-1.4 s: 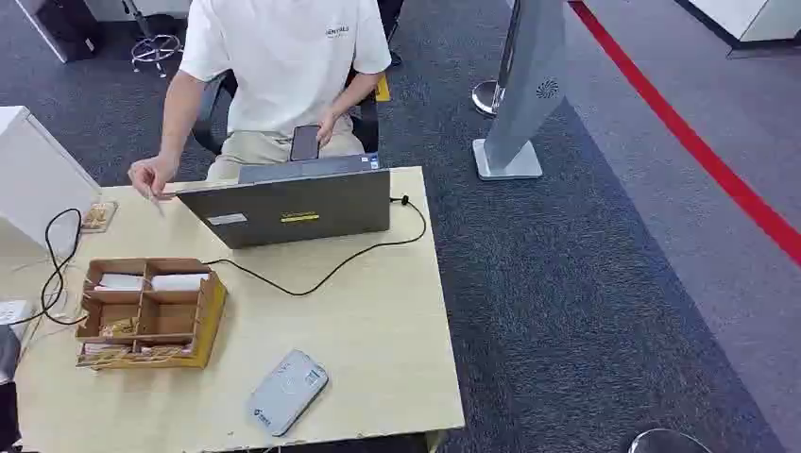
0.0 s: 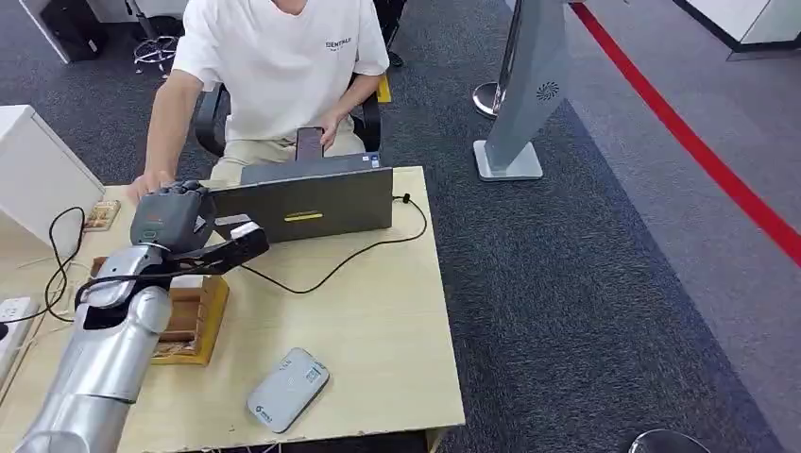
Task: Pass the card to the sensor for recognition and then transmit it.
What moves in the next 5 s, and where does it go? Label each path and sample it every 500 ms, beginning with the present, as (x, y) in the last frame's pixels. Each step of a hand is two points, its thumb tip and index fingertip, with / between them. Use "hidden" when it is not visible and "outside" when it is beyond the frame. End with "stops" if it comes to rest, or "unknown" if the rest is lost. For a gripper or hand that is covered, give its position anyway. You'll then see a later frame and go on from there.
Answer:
small white card: hidden hidden hidden hidden (162, 237) hidden (192, 330) (222, 353) (256, 366) (268, 369) (273, 375)
robot hand: (209, 210)/(196, 185) (198, 223)/(186, 180) (187, 236)/(175, 175) (178, 241)/(167, 176) (173, 238)/(170, 205) (171, 240)/(173, 225) (185, 299)/(188, 282) (223, 359)/(229, 342) (256, 370)/(263, 351) (269, 370)/(275, 351) (274, 375)/(282, 358)
human hand on the left: (158, 198)/(140, 204) (147, 193)/(131, 197) (137, 189)/(122, 191) (147, 201)/(135, 205) (165, 215)/(154, 222) (156, 188)/(160, 202) outside (212, 179)/(200, 185) (219, 177)/(205, 184) stops

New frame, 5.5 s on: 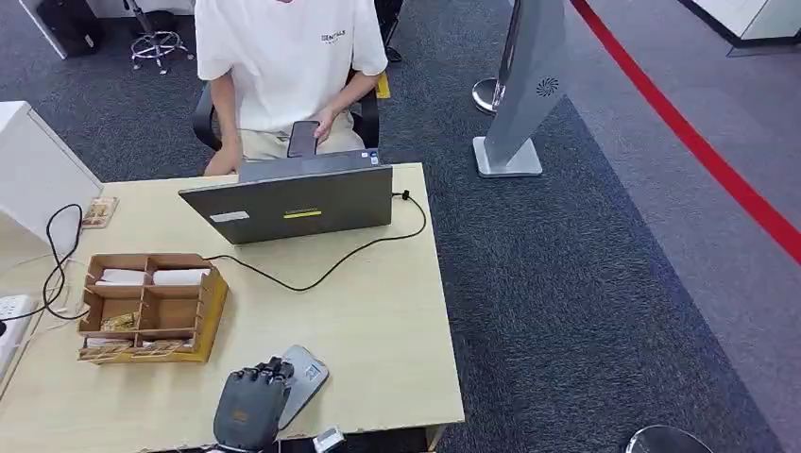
small white card: (282, 379) (250, 334) (128, 182) (90, 136) (159, 210) (163, 213) stops
robot hand: (283, 382)/(288, 365) (250, 339)/(257, 320) (131, 187)/(130, 167) (91, 137)/(88, 107) (147, 191)/(144, 118) (186, 279)/(184, 213) (215, 358)/(214, 297) (193, 390)/(194, 326) (158, 378)/(156, 314) (160, 365)/(155, 301) (161, 352)/(153, 288)
human hand on the left: (237, 170)/(218, 181) (227, 179)/(210, 186) (182, 134)/(165, 142) (128, 159)/(95, 141) (170, 197)/(162, 207) (170, 202)/(157, 212) stops

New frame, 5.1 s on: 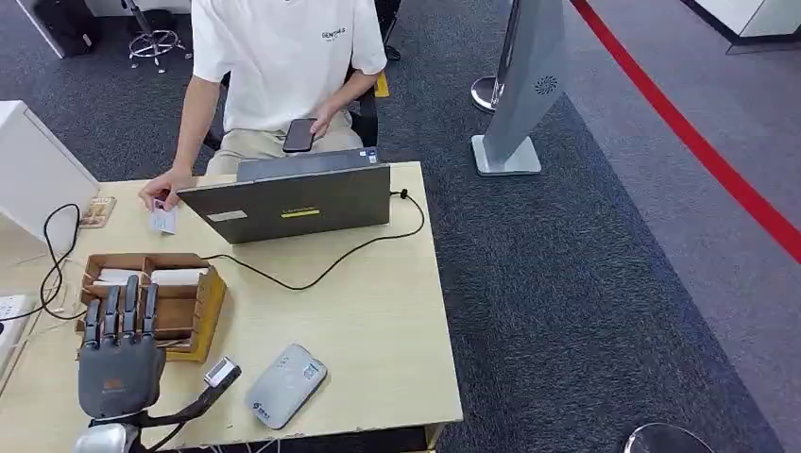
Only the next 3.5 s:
robot hand: (161, 349)/(153, 285) (178, 360)/(172, 297) (180, 365)/(175, 302) (175, 362)/(168, 299) (171, 355)/(165, 309) (172, 349)/(168, 317) (176, 344)/(174, 315) (179, 339)/(179, 312)

